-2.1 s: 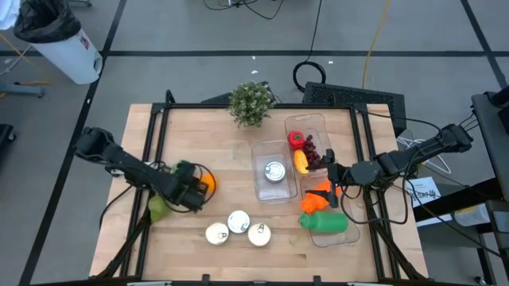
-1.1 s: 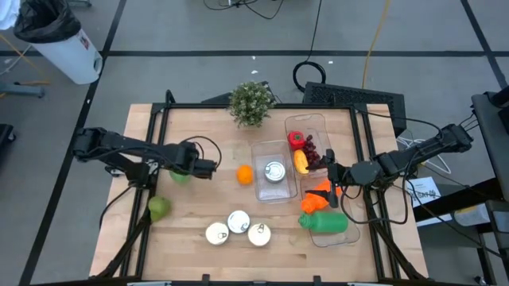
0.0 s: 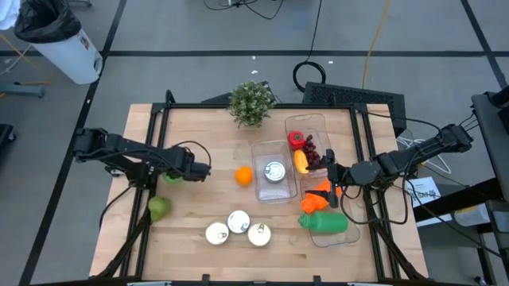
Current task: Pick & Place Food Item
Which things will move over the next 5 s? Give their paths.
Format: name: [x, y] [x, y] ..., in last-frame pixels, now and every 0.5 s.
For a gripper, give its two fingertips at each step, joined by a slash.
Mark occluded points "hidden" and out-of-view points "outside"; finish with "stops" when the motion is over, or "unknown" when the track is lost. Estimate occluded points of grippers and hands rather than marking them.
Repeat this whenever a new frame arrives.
green apple: [173, 174] hidden [214, 162] [235, 166] [256, 192] [262, 202] [262, 203] [262, 202] [265, 198] [278, 178] [301, 139]
robot's left gripper: [166, 171]/[184, 175] [178, 168]/[191, 173] [200, 161]/[212, 167] [228, 157]/[238, 167] [259, 184]/[257, 201] [263, 192]/[259, 209] [263, 193]/[259, 210] [263, 193]/[259, 210] [263, 190]/[259, 210] [262, 182]/[258, 203] [262, 173]/[260, 194]
robot's right gripper: [306, 190]/[305, 170] [306, 190]/[305, 170] [306, 190]/[305, 170] [305, 190]/[305, 170] [297, 193]/[297, 172] [278, 207]/[274, 188] [274, 204]/[271, 193] [272, 198]/[272, 196] [274, 196]/[274, 196] [287, 178]/[287, 178] [311, 132]/[311, 132]

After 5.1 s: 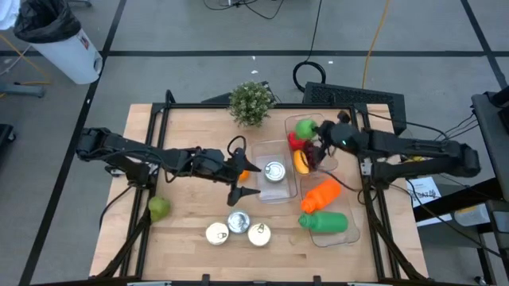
green pear: [159, 208] [159, 208] [159, 208] [159, 208] [159, 208] [159, 208] [159, 208] hidden [173, 203] hidden hidden
robot's left gripper: [262, 172]/[261, 192] [262, 171]/[261, 191] [262, 171]/[261, 191] [262, 171]/[261, 191] [262, 171]/[261, 191] [248, 181]/[250, 197] [162, 198]/[179, 206] [144, 208]/[164, 212] [159, 211]/[177, 214] [192, 170]/[208, 177] [202, 175]/[206, 193]
robot's right gripper: [313, 129]/[313, 129] [317, 125]/[317, 125] [317, 128]/[318, 127] [311, 130]/[315, 124] [304, 142]/[309, 134] [300, 176]/[301, 165] [299, 186]/[299, 174] stops

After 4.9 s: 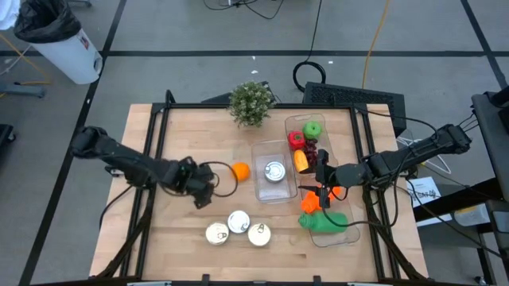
green pear: hidden hidden hidden hidden hidden hidden [244, 153] [260, 163] [262, 164] stops
robot's left gripper: [200, 173]/[208, 189] [189, 168]/[182, 185] [194, 168]/[184, 182] [201, 165]/[196, 180] [207, 161]/[211, 173] [214, 149]/[222, 160] [240, 147]/[248, 161] [258, 158]/[264, 173] stops
robot's right gripper: [299, 186]/[299, 174] [299, 186]/[299, 174] [299, 186]/[299, 174] [299, 186]/[299, 174] [299, 186]/[299, 174] [295, 186]/[296, 174] [287, 182]/[288, 170] [276, 182]/[278, 169] [277, 178]/[278, 169] stops

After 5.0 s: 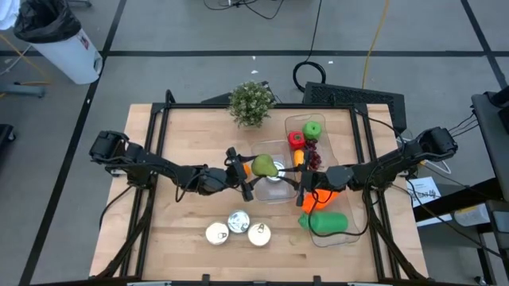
green pear: [264, 166] [263, 164] [262, 162] [262, 161] [262, 161] [262, 161] [264, 162] [280, 155] [306, 148] [319, 161] [317, 163]
robot's left gripper: [260, 159]/[266, 174] [259, 158]/[265, 173] [256, 154]/[264, 168] [256, 154]/[264, 168] [256, 154]/[264, 168] [256, 155]/[264, 168] [256, 155]/[264, 170] [248, 158]/[257, 181] stops
robot's right gripper: [277, 175]/[278, 170] [277, 177]/[277, 173] [277, 177]/[278, 168] [277, 175]/[278, 168] [273, 176]/[274, 169] [274, 173]/[274, 169] [275, 171]/[275, 171] [289, 163]/[289, 163] [316, 146]/[316, 146] [325, 159]/[325, 159] [326, 163]/[326, 163]

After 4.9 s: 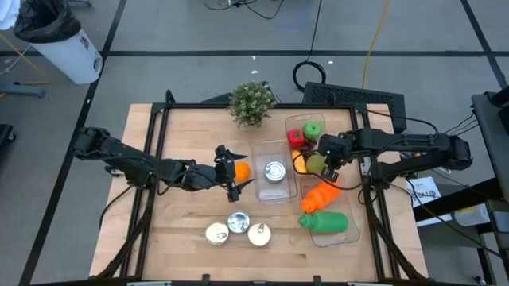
robot's right gripper: [327, 161]/[327, 161] [324, 158]/[324, 158] [330, 160]/[330, 160] [320, 161]/[320, 161] [321, 164]/[321, 164] [330, 166]/[330, 166] [314, 156]/[314, 156] [316, 157]/[316, 157] [317, 152]/[317, 152] [321, 155]/[321, 154] [320, 155]/[323, 148]

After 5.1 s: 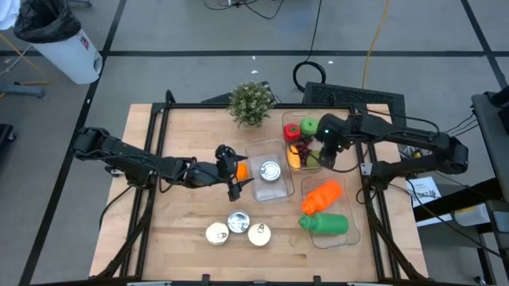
orange: [239, 171] [239, 171] [238, 168] [239, 168] [241, 167] [241, 177] [251, 197] [261, 216] [263, 212] [265, 209] [267, 205]
robot's left gripper: [249, 158]/[255, 178] [235, 159]/[243, 179] [235, 157]/[242, 175] [240, 160]/[246, 177] [235, 163]/[239, 173] [238, 174]/[240, 185] [248, 218]/[242, 230] [260, 209]/[254, 220] [261, 205]/[256, 217] [267, 201]/[262, 212] [266, 194]/[260, 210]
robot's right gripper: [320, 154]/[324, 146] [304, 156]/[306, 146] [299, 167]/[298, 155] [294, 169]/[294, 158] [291, 177]/[289, 167] [293, 192]/[290, 181] [292, 208]/[289, 197] [275, 213]/[274, 195] [269, 219]/[270, 200] [268, 219]/[267, 200] [268, 214]/[268, 198]

